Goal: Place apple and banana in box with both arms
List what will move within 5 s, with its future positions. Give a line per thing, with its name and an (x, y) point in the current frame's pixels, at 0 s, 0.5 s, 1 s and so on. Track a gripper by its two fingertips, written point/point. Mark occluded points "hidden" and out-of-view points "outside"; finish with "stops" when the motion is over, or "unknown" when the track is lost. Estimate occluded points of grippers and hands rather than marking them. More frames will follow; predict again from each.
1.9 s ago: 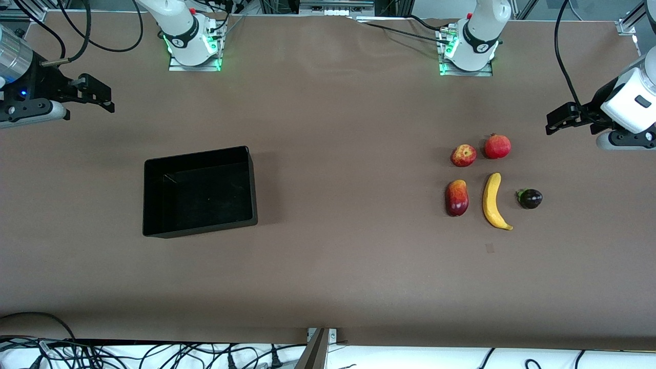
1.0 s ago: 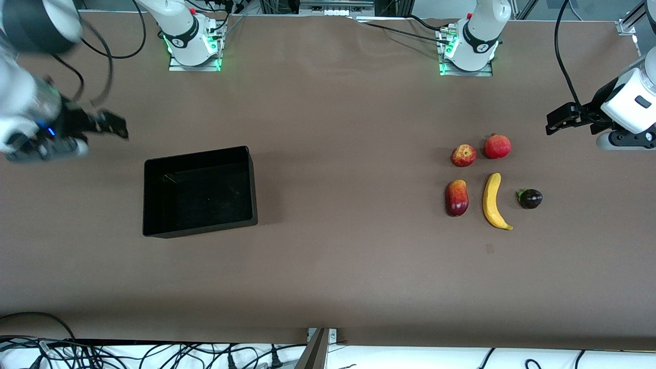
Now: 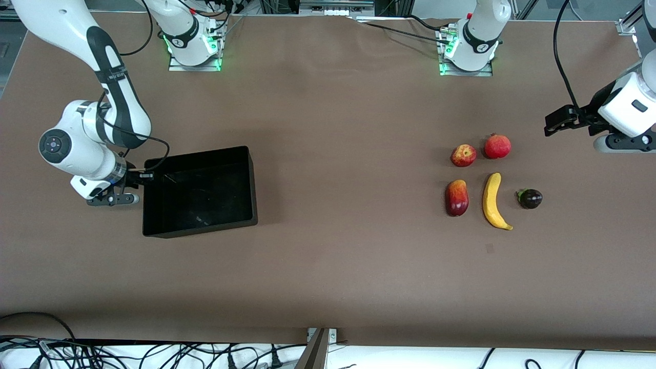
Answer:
black box: (200, 192) (199, 192) (229, 201) (301, 192) (365, 179) (370, 178) (374, 178) stops
red-yellow apple: (463, 156) (463, 156) (463, 156) (463, 156) (463, 156) (445, 159) (427, 163) (409, 166) (399, 156) stops
robot's left gripper: (547, 133)/(587, 132) (528, 133)/(566, 133) (488, 150)/(519, 152) (462, 159)/(489, 162) (452, 160)/(474, 163) (461, 157)/(479, 160) (467, 165)/(489, 168) (397, 176)/(417, 174) (384, 162)/(403, 161) (384, 165)/(412, 162) (447, 185)/(480, 184)
robot's right gripper: (137, 186)/(157, 184) (151, 187)/(155, 187) (180, 193)/(181, 193) (251, 179)/(252, 179) (313, 163)/(314, 163) (326, 167)/(327, 166) (320, 171)/(334, 170) (245, 179)/(278, 180) (157, 155)/(194, 153) (119, 139)/(154, 135) (105, 141)/(141, 136)

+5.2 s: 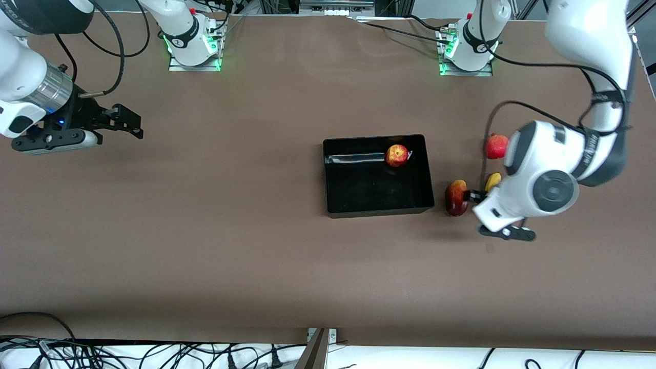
yellow banana: (493, 203) (493, 203) (493, 202) (487, 193) (431, 181) (378, 177) (361, 181) stops
robot's left gripper: (469, 198)/(502, 201) (479, 207)/(506, 213) (480, 201)/(492, 204) (499, 198)/(511, 200) (413, 185)/(424, 185) (362, 180)/(372, 179) (349, 180)/(359, 180) (367, 182)/(397, 180) (460, 167)/(497, 165) (543, 141)/(583, 141) (549, 135)/(589, 134)
robot's right gripper: (103, 141)/(140, 135) (92, 138)/(131, 133) (84, 138)/(124, 134) stops

